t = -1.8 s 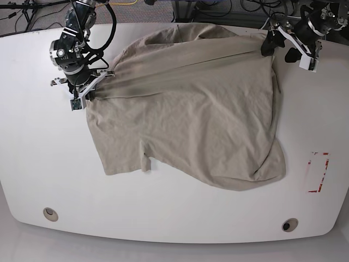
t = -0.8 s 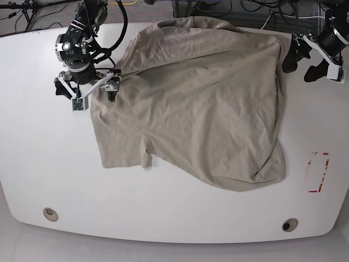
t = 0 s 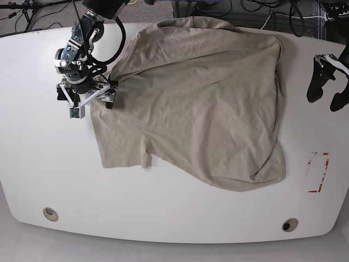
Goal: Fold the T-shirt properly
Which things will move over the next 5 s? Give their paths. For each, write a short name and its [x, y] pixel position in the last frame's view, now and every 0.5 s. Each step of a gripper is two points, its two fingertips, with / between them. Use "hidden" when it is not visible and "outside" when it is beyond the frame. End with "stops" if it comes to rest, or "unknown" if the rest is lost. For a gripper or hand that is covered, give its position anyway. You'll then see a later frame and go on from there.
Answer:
beige T-shirt: [194, 100] [194, 100] [193, 100] [195, 100] [196, 100] [196, 100] [196, 100] [196, 100] [198, 96] [203, 93] [203, 113]
robot's left gripper: [332, 111]/[312, 103] [341, 124]/[319, 116] outside/[328, 130] [333, 145]/[313, 146] [310, 156]/[292, 158] [293, 159]/[276, 163] [283, 166]/[267, 172] [269, 167]/[269, 167] [287, 164]/[286, 164] [303, 163]/[303, 163] [327, 170]/[326, 170]
robot's right gripper: [107, 109]/[79, 106] [116, 111]/[88, 107] [104, 109]/[102, 109] [109, 110]/[108, 110] [112, 111]/[111, 111] [112, 110]/[111, 110] [112, 110]/[111, 110] [112, 110]/[111, 110] [109, 110]/[107, 110] [100, 118]/[98, 118] [88, 150]/[86, 150]

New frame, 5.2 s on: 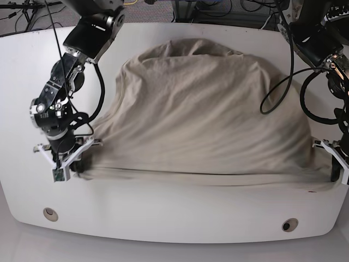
beige T-shirt: [203, 121] [208, 179] [216, 239] [218, 242] [207, 212] [193, 163] [196, 136] [197, 127] [199, 123] [200, 121] [201, 120]
robot's left gripper: [336, 183]/[335, 183] outside outside outside outside [329, 147]/[328, 146] [321, 107]/[321, 106] [320, 94]/[320, 93] [319, 82]/[318, 81] [329, 75]/[309, 65] [340, 76]/[320, 69]
robot's right gripper: [76, 170]/[74, 170] [60, 233]/[59, 234] outside outside [46, 221]/[44, 221] [67, 143]/[66, 144] [83, 101]/[81, 102] [91, 80]/[89, 80] [101, 68]/[91, 70] [109, 63]/[88, 67] [110, 59]/[89, 64]

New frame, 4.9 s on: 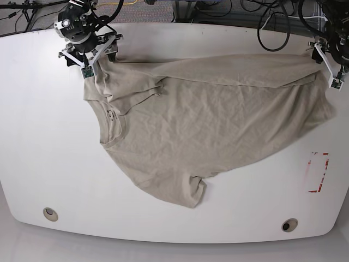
robot's left gripper: [339, 74]/[319, 66] outside/[333, 76] outside/[333, 82] outside outside outside outside outside/[339, 117] [342, 116]/[326, 119] [333, 115]/[318, 119] [328, 124]/[315, 127]
robot's right gripper: [111, 63]/[89, 68] [95, 59]/[74, 63] [90, 91]/[69, 94] [100, 130]/[81, 131] [105, 152]/[88, 151] [118, 160]/[102, 158] [143, 161]/[126, 161] [146, 161]/[137, 162] [142, 160]/[142, 160] [142, 159]/[141, 159] [140, 156]/[140, 156]

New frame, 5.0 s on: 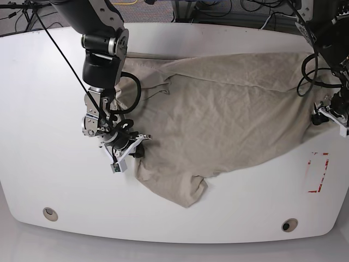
beige T-shirt: [206, 120] [204, 118] [205, 105] [202, 126] [199, 148] [196, 187] [194, 235] [193, 241] [191, 216] [190, 182] [188, 144]
robot's left gripper: [328, 124]/[315, 127] [317, 127]/[316, 127] [328, 126]/[327, 126] [327, 131]/[326, 131] [334, 172]/[332, 172] [339, 227]/[337, 227] outside outside outside [339, 205]/[338, 205] [319, 136]/[318, 136]
robot's right gripper: [140, 156]/[140, 156] [138, 154]/[138, 154] [122, 154]/[122, 154] [111, 146]/[110, 146] [89, 175]/[88, 175] [60, 220]/[59, 220] outside outside [29, 250]/[28, 250] [48, 187]/[47, 187] [61, 136]/[60, 137]

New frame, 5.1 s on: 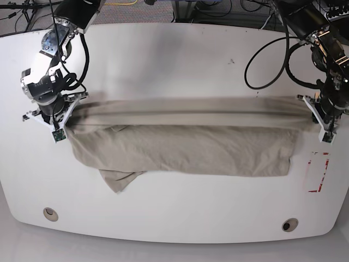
beige T-shirt: [188, 136] [188, 125] [187, 114] [184, 107] [183, 105] [183, 105] [183, 105] [183, 105] [183, 105] [185, 101] [188, 96]
robot's left gripper: [317, 127]/[316, 126] [318, 99]/[317, 99] [323, 97]/[317, 94] [331, 95]/[312, 87] [331, 116]/[310, 107] [335, 121]/[314, 114] [319, 119]/[298, 110] [312, 88]/[292, 80] [310, 84]/[295, 77] [311, 79]/[296, 72] [312, 63]/[297, 56]
robot's right gripper: [63, 128]/[62, 128] [73, 95]/[72, 95] [76, 74]/[76, 74] [79, 64]/[72, 66] [89, 56]/[61, 68] [97, 76]/[67, 86] [90, 103]/[63, 110] [90, 88]/[64, 94] [86, 63]/[60, 70] [67, 56]/[42, 65] [60, 76]/[35, 85]

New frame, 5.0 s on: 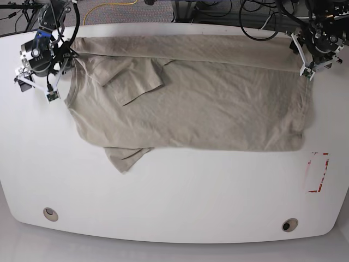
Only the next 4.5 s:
beige T-shirt: [188, 96] [192, 92] [193, 92] [193, 92] [192, 92] [192, 92] [192, 92] [192, 92] [192, 93] [192, 106]
robot's left gripper: [312, 63]/[297, 56] [324, 69]/[309, 62] [343, 109]/[326, 105] outside/[333, 126] [348, 127]/[331, 125] [332, 132]/[309, 129] [313, 142]/[291, 142] [302, 143]/[283, 145] [284, 149]/[284, 149] [297, 168]/[296, 168]
robot's right gripper: [60, 76]/[35, 85] [77, 112]/[52, 117] [96, 140]/[72, 143] [102, 146]/[80, 147] [101, 142]/[88, 142] [99, 142]/[97, 142] [99, 142]/[97, 142] [99, 142]/[97, 142] [99, 143]/[97, 143] [89, 147]/[87, 147]

